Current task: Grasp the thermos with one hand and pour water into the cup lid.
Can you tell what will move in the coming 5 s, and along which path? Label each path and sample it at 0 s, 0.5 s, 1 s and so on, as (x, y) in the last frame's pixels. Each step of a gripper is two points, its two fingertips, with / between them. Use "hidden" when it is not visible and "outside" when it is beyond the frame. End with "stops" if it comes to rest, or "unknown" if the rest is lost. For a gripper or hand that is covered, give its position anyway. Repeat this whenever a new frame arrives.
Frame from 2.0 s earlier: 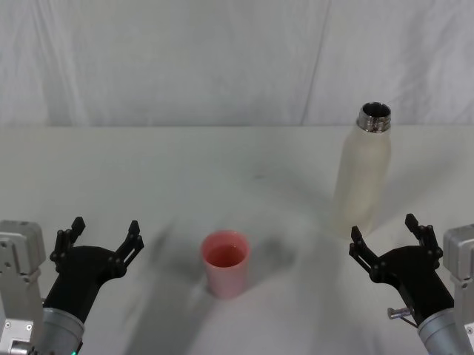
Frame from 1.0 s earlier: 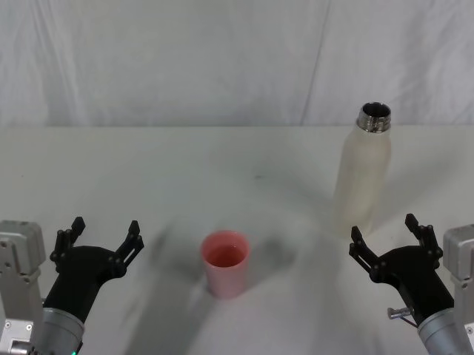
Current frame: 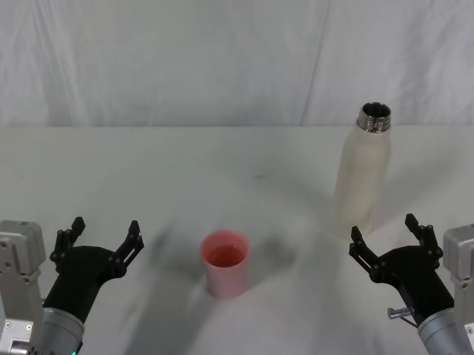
robot's right gripper: (355, 226)/(406, 216) (355, 226)/(406, 216) (355, 226)/(406, 216) (353, 223)/(404, 212) (348, 214)/(397, 203) (348, 202)/(394, 193) (347, 191)/(391, 184) (345, 187)/(388, 180) (339, 185)/(382, 178) (336, 183)/(377, 177) (336, 183)/(378, 177)

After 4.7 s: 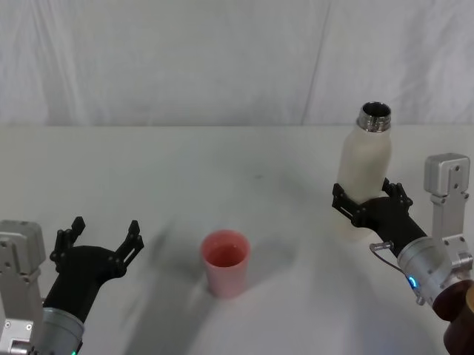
cream thermos bottle: (362, 173) (363, 172) (363, 172) (362, 171) (359, 170) (355, 168) (345, 171) (330, 185) (322, 195) (319, 197) (317, 196)
robot's right gripper: (336, 183)/(378, 177) (337, 183)/(377, 177) (338, 183)/(377, 177) (339, 178)/(379, 172) (344, 173)/(387, 160) (341, 178)/(385, 156) (330, 189)/(371, 160) (323, 203)/(356, 168) (318, 210)/(343, 174) (319, 208)/(341, 172) (316, 206)/(336, 169)

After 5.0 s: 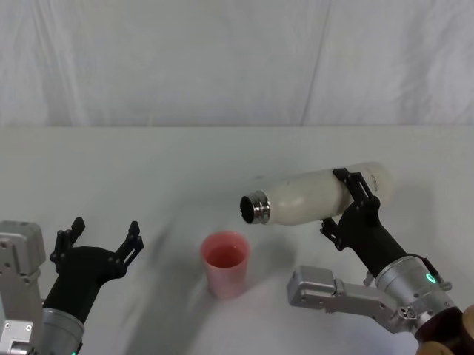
cream thermos bottle: (317, 196) (314, 195) (310, 194) (306, 192) (301, 191) (300, 191) (301, 190) (302, 189) (303, 190) stops
robot's right gripper: (316, 206)/(336, 169) (313, 204)/(330, 167) (312, 202)/(327, 166) (308, 200)/(321, 164) (304, 199)/(315, 164) (303, 199)/(315, 163) (304, 198)/(315, 162) (305, 198)/(317, 162) (306, 198)/(317, 163) stops

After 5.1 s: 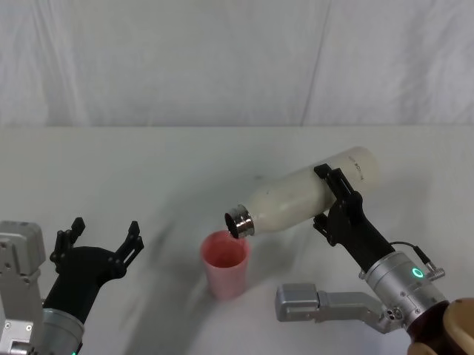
cream thermos bottle: (304, 193) (303, 194) (302, 194) (301, 193) (301, 196) (305, 191) (319, 179) (339, 165) (349, 159) (357, 154) (361, 155)
robot's right gripper: (307, 201)/(317, 166) (305, 202)/(315, 167) (305, 202)/(315, 167) (305, 201)/(315, 166) (303, 205)/(315, 169) (305, 203)/(324, 165) (314, 189)/(347, 153) (324, 180)/(365, 149) (334, 170)/(378, 146) (335, 168)/(377, 152) (334, 171)/(374, 159)

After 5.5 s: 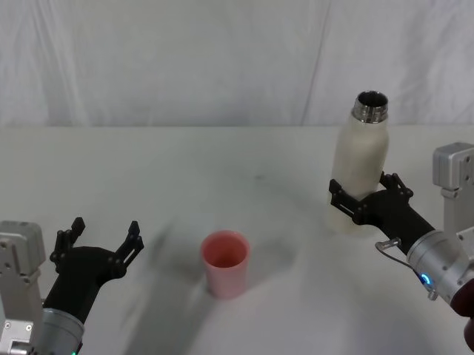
cream thermos bottle: (358, 164) (358, 171) (356, 173) stops
robot's right gripper: (332, 179)/(371, 169) (333, 184)/(371, 174) (331, 185)/(369, 176) (330, 186)/(368, 177) (331, 186)/(369, 177) (331, 186)/(369, 178) stops

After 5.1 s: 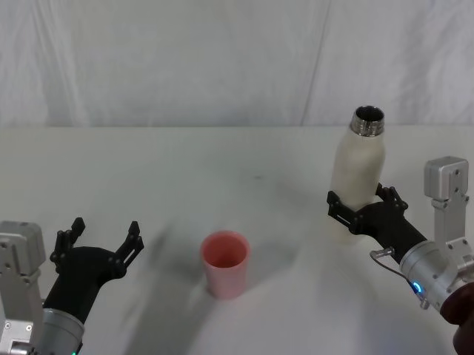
robot's right gripper: (329, 191)/(369, 182) (332, 199)/(372, 190) (334, 204)/(374, 195) (343, 207)/(385, 197) (349, 205)/(394, 194) (352, 211)/(400, 198) (341, 211)/(389, 197) (336, 214)/(384, 200) (335, 212)/(383, 197) (335, 213)/(383, 198) (340, 215)/(387, 200)

